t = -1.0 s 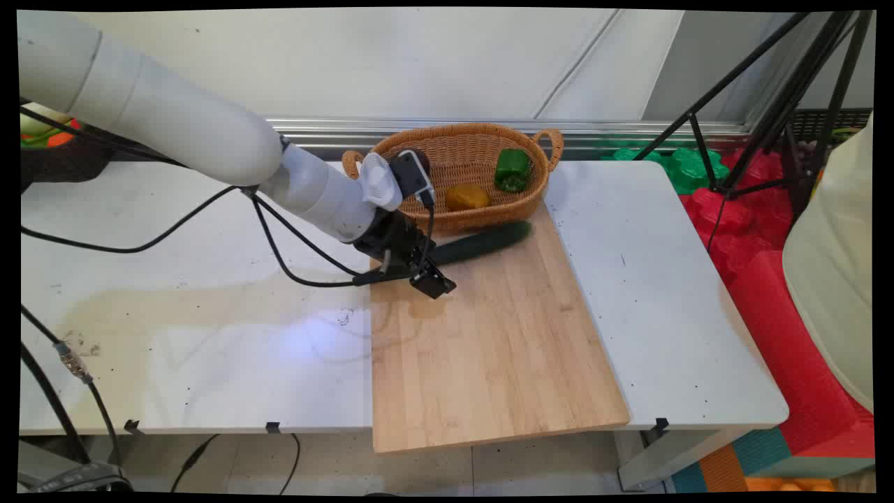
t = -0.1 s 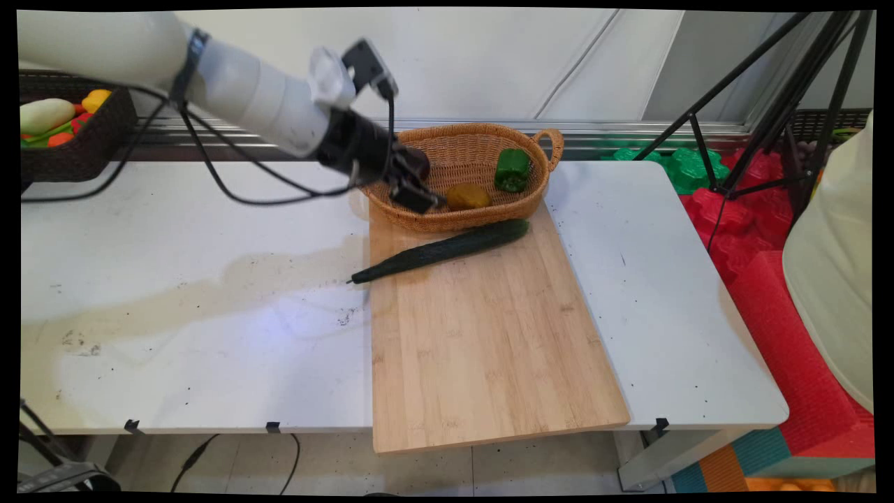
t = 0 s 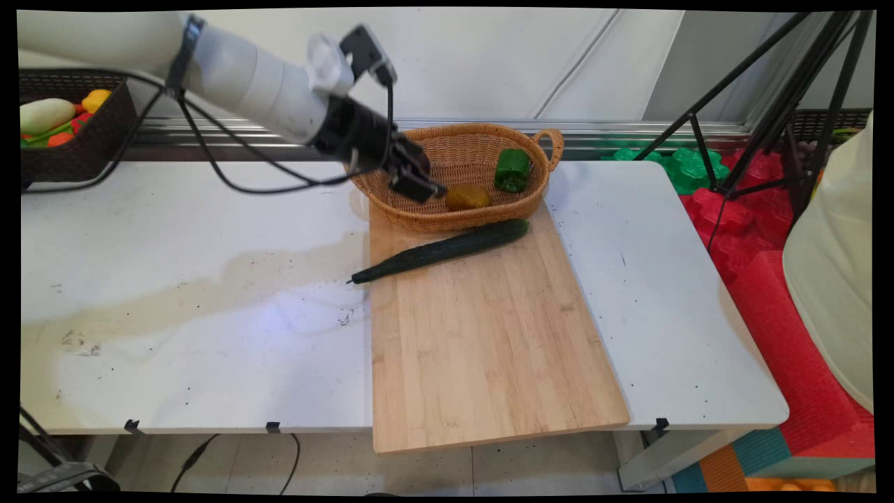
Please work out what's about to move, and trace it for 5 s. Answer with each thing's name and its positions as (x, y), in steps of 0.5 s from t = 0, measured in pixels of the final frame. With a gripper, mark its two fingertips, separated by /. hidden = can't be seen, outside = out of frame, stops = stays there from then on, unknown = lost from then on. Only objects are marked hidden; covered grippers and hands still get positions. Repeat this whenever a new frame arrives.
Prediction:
black robot gripper: (429, 200)/(443, 190) (436, 157)/(449, 149) (441, 163)/(454, 157) (440, 184)/(453, 179) (442, 198)/(455, 194) (449, 208)/(462, 188) (453, 205)/(466, 179) (455, 197)/(468, 172) (455, 200)/(465, 172) (454, 205)/(462, 174) (454, 210)/(458, 176)

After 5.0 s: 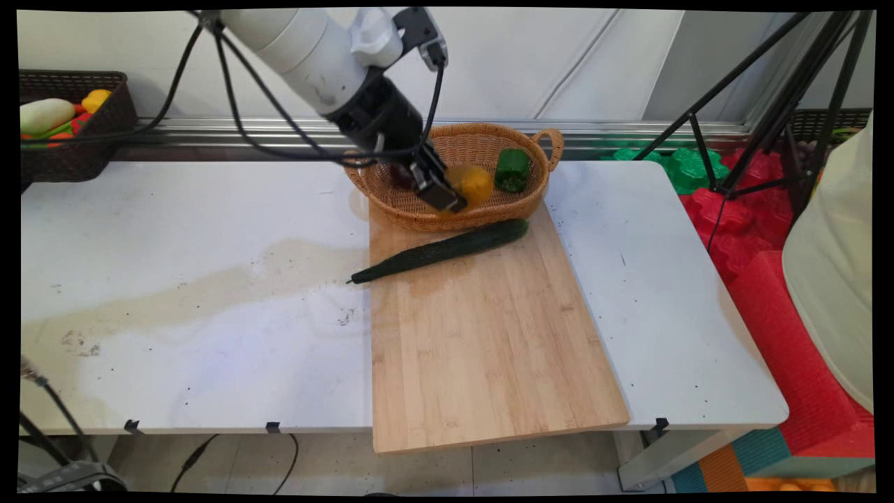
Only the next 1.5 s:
yellow potato: (465, 186) (439, 244) (415, 289) (405, 315)
black robot gripper: (454, 210)/(458, 176) (429, 270)/(432, 234) (409, 314)/(409, 279) (400, 339)/(401, 304)

